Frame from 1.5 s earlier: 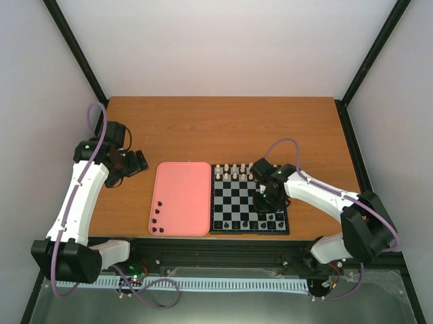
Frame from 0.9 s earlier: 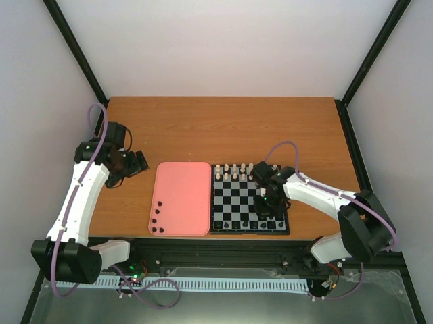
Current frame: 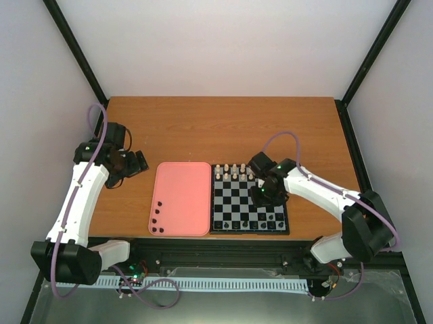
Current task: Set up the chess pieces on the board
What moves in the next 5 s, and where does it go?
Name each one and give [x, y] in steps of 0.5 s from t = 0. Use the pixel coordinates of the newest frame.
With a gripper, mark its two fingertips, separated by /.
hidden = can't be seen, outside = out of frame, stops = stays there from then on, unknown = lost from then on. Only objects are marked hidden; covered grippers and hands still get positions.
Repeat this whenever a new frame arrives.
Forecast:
robot's right gripper: [255, 205]/[263, 205] [213, 192]/[226, 189] [158, 229]/[170, 221] [157, 233]/[165, 227] [161, 231]/[164, 229] [165, 227]/[166, 226] [203, 199]/[204, 199] [249, 209]/[250, 208] [253, 213]/[254, 213] stops

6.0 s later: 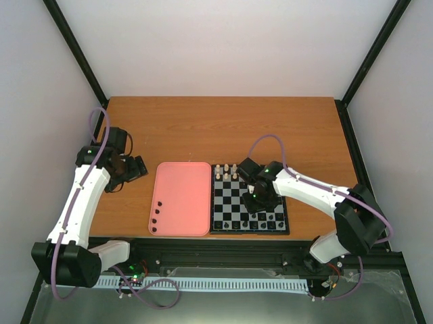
robot's left gripper: [116, 184]/[142, 172] [117, 184]/[142, 173] [117, 184]/[143, 172] [118, 186]/[143, 174] [118, 186]/[143, 175] [118, 187]/[143, 175] [118, 185]/[143, 173] [114, 190]/[140, 177] [98, 173]/[126, 158] stops
robot's right gripper: [250, 211]/[258, 209] [249, 212]/[258, 210] [246, 213]/[256, 211] [246, 215]/[255, 213] [244, 216]/[254, 214] [244, 212]/[255, 210] [222, 188]/[233, 186] [189, 185]/[200, 182] [155, 199]/[164, 195] [155, 203]/[162, 201] [157, 205]/[160, 204]

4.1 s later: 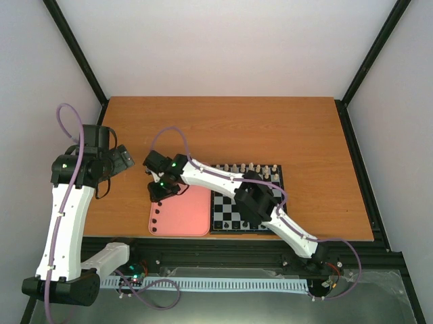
black pawn: [160, 204] [160, 204] [160, 204] hidden hidden hidden hidden hidden [244, 216] stops
robot's left gripper: [98, 173]/[126, 158] [99, 174]/[127, 160] [101, 174]/[128, 160] [102, 175]/[129, 161] [102, 175]/[129, 161] [105, 175]/[132, 162] stops
robot's right gripper: [152, 201]/[161, 198] [156, 205]/[162, 203] [157, 204]/[159, 204] [163, 199]/[164, 199] [208, 194]/[209, 194] [240, 206]/[242, 206] [242, 212]/[243, 211] [244, 214]/[246, 214] [243, 215]/[246, 215] [235, 207]/[244, 205] [184, 198]/[197, 194]

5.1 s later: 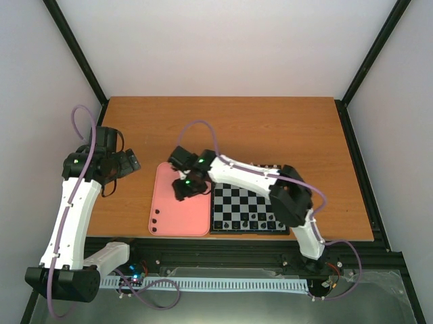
black pawn: [157, 211] [157, 211] [157, 211] hidden hidden hidden hidden hidden [235, 216] stops
robot's right gripper: [177, 199]/[190, 194] [152, 212]/[163, 207] [153, 213]/[160, 210] [156, 213]/[158, 212] [165, 207]/[166, 206] [220, 201]/[221, 200] [235, 213]/[237, 213] [236, 216]/[237, 216] [235, 216]/[237, 216] [230, 214]/[239, 212] [198, 195]/[209, 192]

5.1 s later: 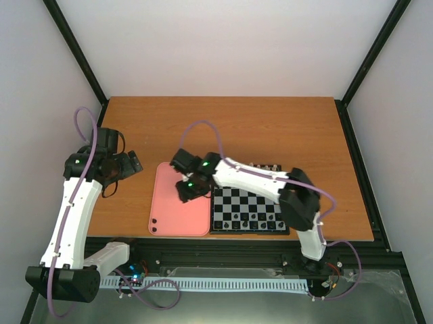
black pawn: [154, 221] [154, 221] [154, 221] [154, 221] [154, 221] hidden hidden hidden hidden [227, 216] [227, 216]
robot's right gripper: [180, 199]/[191, 195] [151, 220]/[160, 215] [150, 221]/[157, 218] [152, 222]/[156, 220] [154, 222]/[155, 222] [168, 214]/[169, 213] [219, 204]/[220, 204] [225, 210]/[226, 210] [228, 214]/[229, 214] [227, 214]/[227, 214] [221, 212]/[231, 210]

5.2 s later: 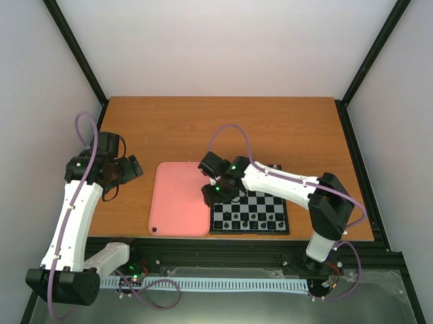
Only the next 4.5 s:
robot's left gripper: [111, 183]/[137, 170] [103, 169]/[129, 155] [103, 167]/[130, 152] [104, 166]/[131, 152] [105, 168]/[132, 154] [106, 169]/[132, 156] [105, 169]/[132, 156] [107, 172]/[134, 159] stops
robot's right gripper: [205, 203]/[219, 199] [159, 221]/[172, 215] [147, 226]/[155, 222] [151, 229]/[156, 226] [152, 231]/[155, 229] [154, 230]/[155, 229] [177, 214]/[177, 214] [210, 210]/[211, 210] [216, 214]/[217, 214] [218, 214]/[219, 214]

